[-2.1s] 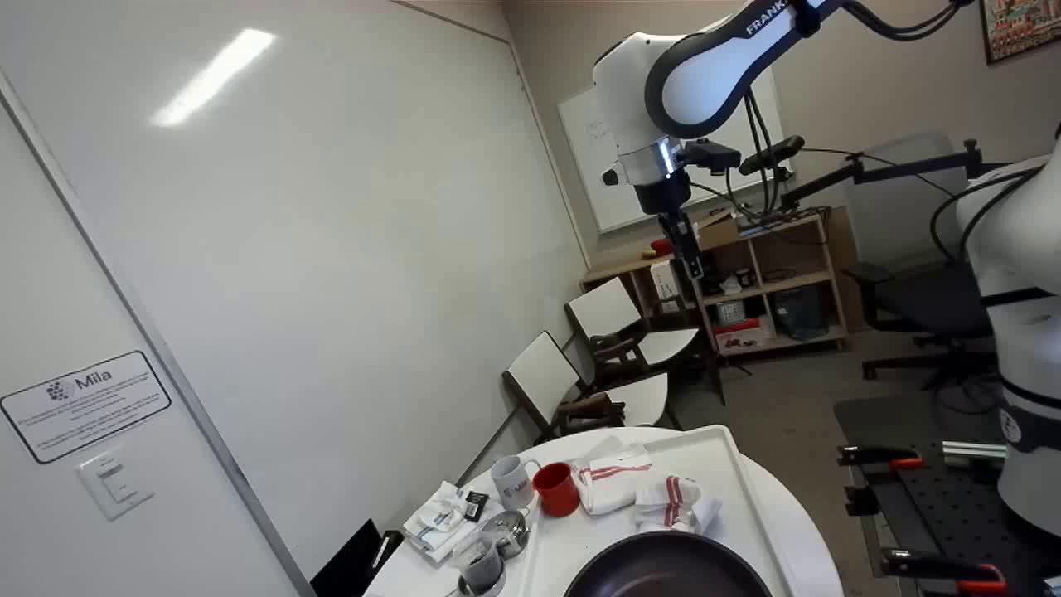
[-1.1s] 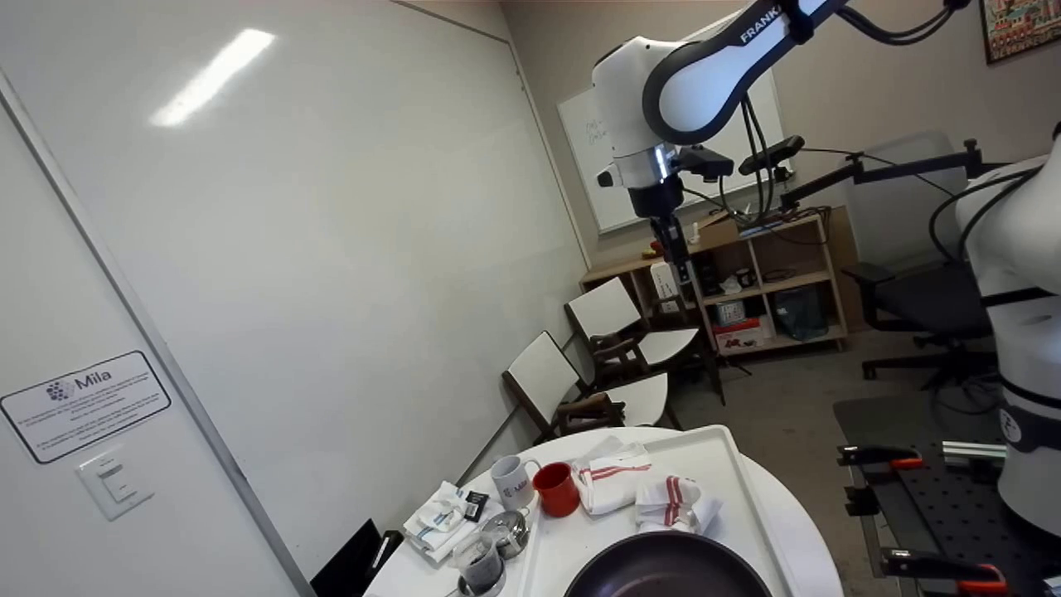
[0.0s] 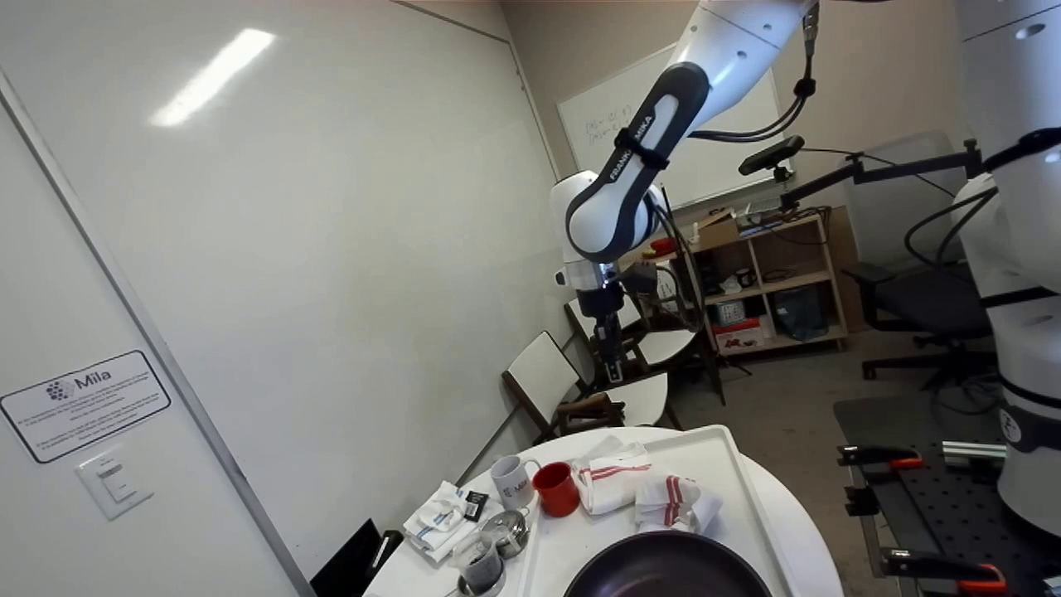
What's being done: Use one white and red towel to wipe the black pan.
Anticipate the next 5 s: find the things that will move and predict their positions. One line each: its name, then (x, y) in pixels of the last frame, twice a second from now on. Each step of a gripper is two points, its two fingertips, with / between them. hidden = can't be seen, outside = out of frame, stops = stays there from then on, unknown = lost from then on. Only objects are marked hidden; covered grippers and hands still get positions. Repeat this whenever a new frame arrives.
gripper: (619, 359)/(617, 380) (595, 377)/(581, 394) (588, 391)/(567, 407) (596, 399)/(575, 419) (598, 400)/(576, 420) (611, 417)/(588, 438) (615, 434)/(591, 456) (621, 442)/(597, 463) (626, 452)/(602, 474) (628, 464)/(604, 486) (628, 468)/(605, 490)

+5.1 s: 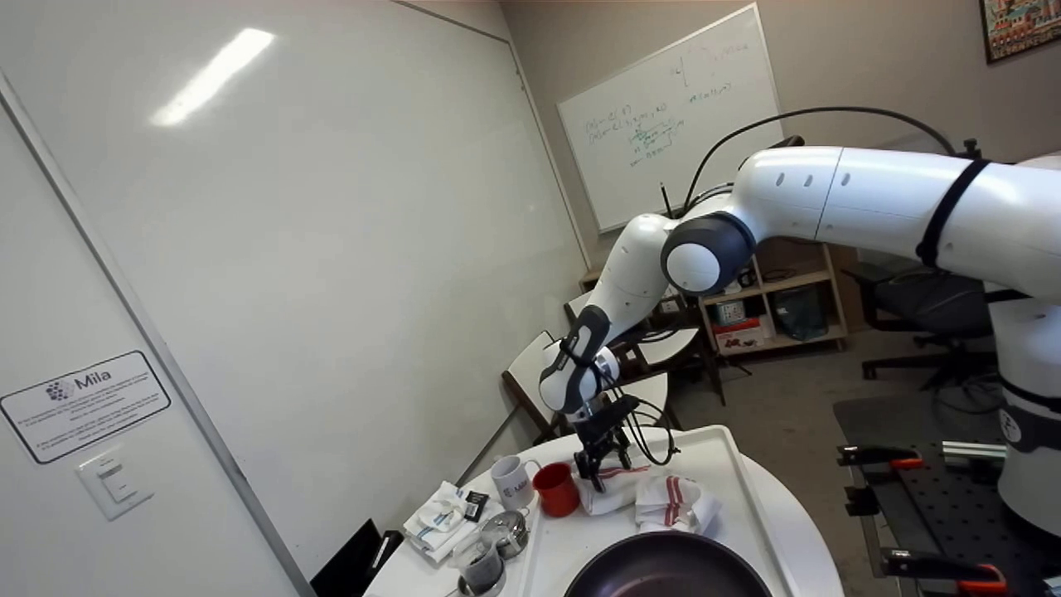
white towel with red stripes: (612, 476) (611, 477) (609, 475) (603, 462) (594, 439) (588, 424) (583, 435) (583, 451) (585, 469) (588, 499) (608, 540)
gripper: (628, 467)/(605, 489) (620, 471)/(607, 483) (612, 476)/(607, 479) (603, 456)/(599, 460) (595, 423)/(591, 426) (589, 411)/(586, 414) (583, 416)/(582, 420) (583, 447)/(583, 452) (584, 451)/(584, 456) (586, 476)/(587, 481) (599, 520)/(601, 526)

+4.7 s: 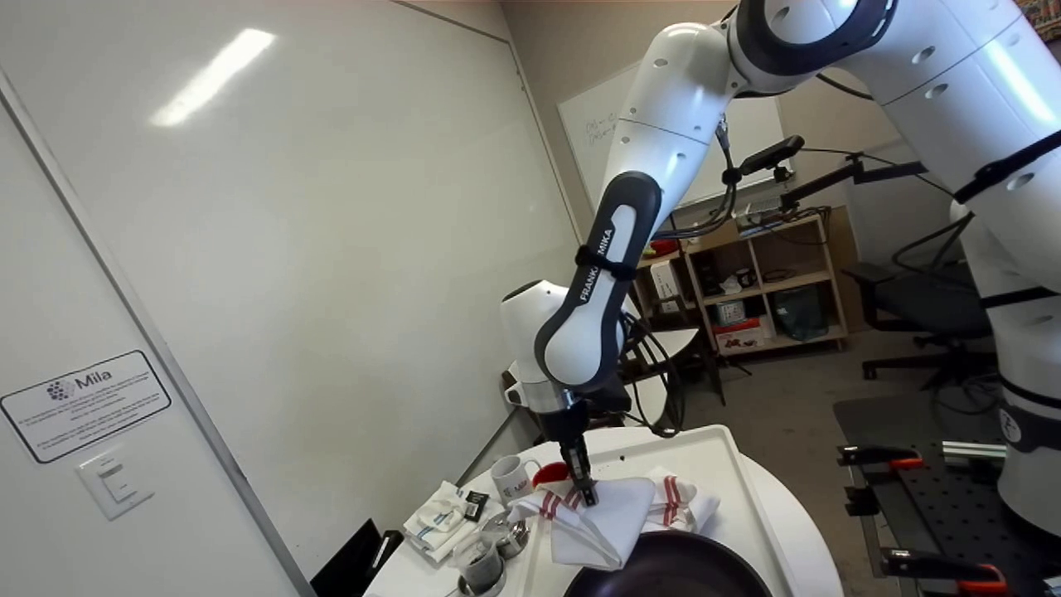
white towel with red stripes: (594, 517) (621, 560) (647, 583) (665, 588) (660, 591) (649, 594) (641, 595) (637, 595) (637, 595) (635, 595) hidden
gripper: (589, 497)/(590, 503) (613, 542)/(614, 548) (640, 573)/(641, 579) (664, 581)/(666, 588) (665, 574)/(667, 581) (647, 592)/outside outside outside outside outside outside

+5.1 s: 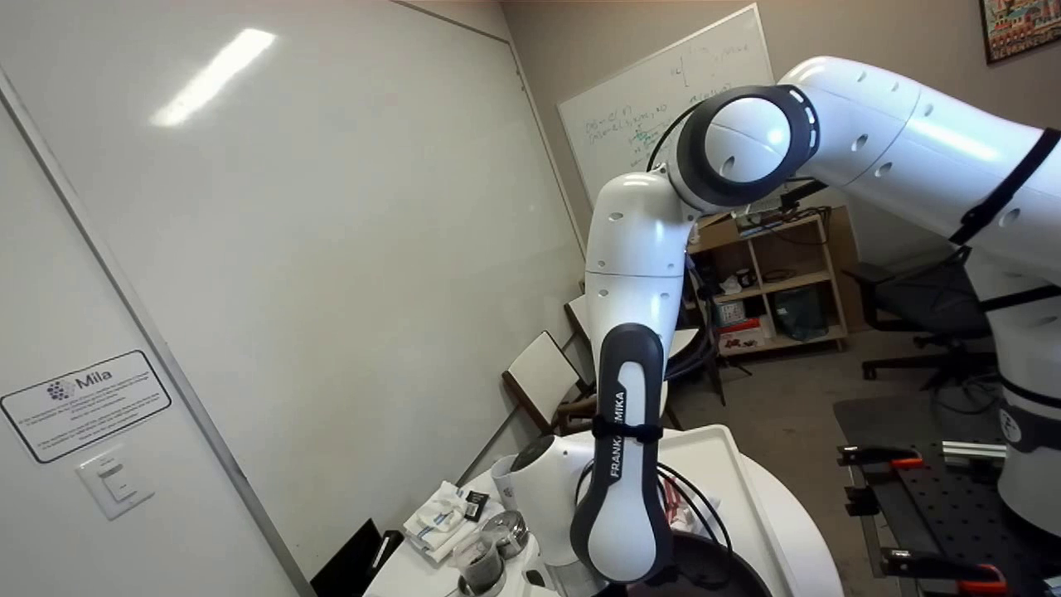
white towel with red stripes: hidden hidden hidden (642, 589) hidden hidden (671, 590) (677, 589) hidden (728, 595) (719, 590)

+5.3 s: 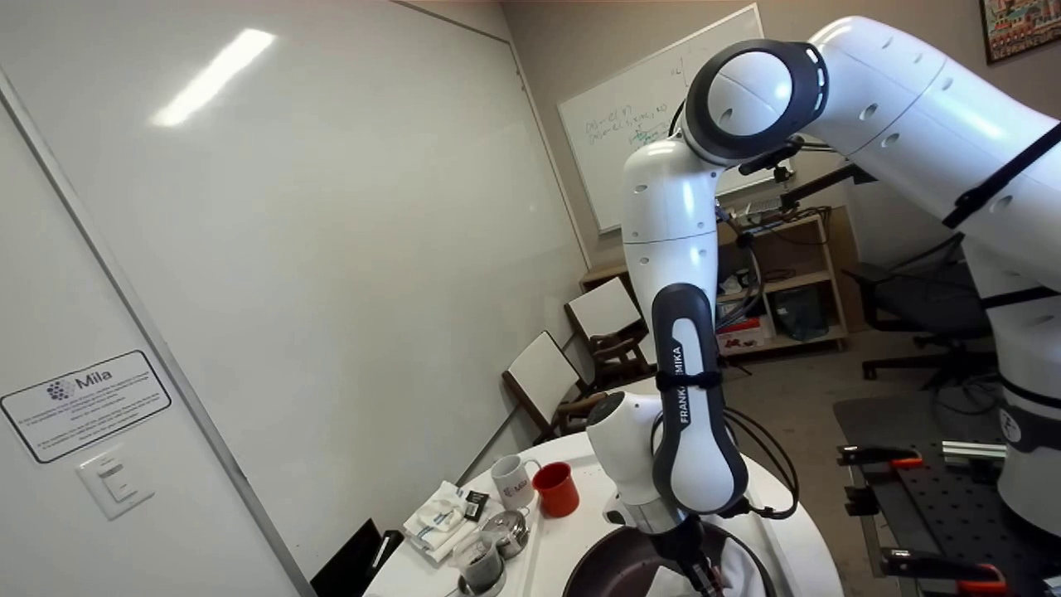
white towel with red stripes: (709, 585) (696, 579) (685, 575) (660, 580) (654, 593) (673, 594) (695, 592) (700, 583) (702, 572) (703, 554) (703, 534)
gripper: outside (705, 594)/outside (690, 580)/(694, 589) (663, 584)/(666, 593) outside outside outside outside (702, 574)/(708, 582) (709, 528)/(713, 536) (701, 513)/(703, 520)

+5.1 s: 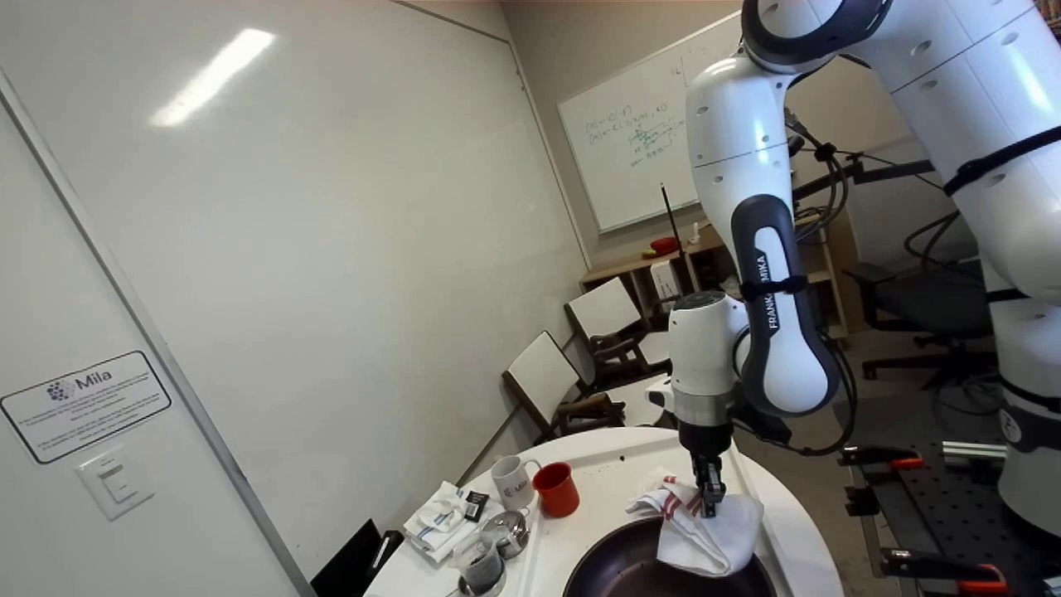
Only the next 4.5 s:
white towel with red stripes: (703, 529) (704, 517) (696, 494) (682, 468) (670, 452) (668, 454) (666, 455) stops
gripper: (703, 509)/(705, 516) (706, 496)/(708, 502) (705, 494)/(707, 500) (679, 442)/(678, 447) (668, 436)/(666, 441) (664, 439)/(662, 444) (666, 443)/(664, 447) (664, 437)/(659, 452) (655, 427)/(644, 455) (657, 418)/(645, 445)

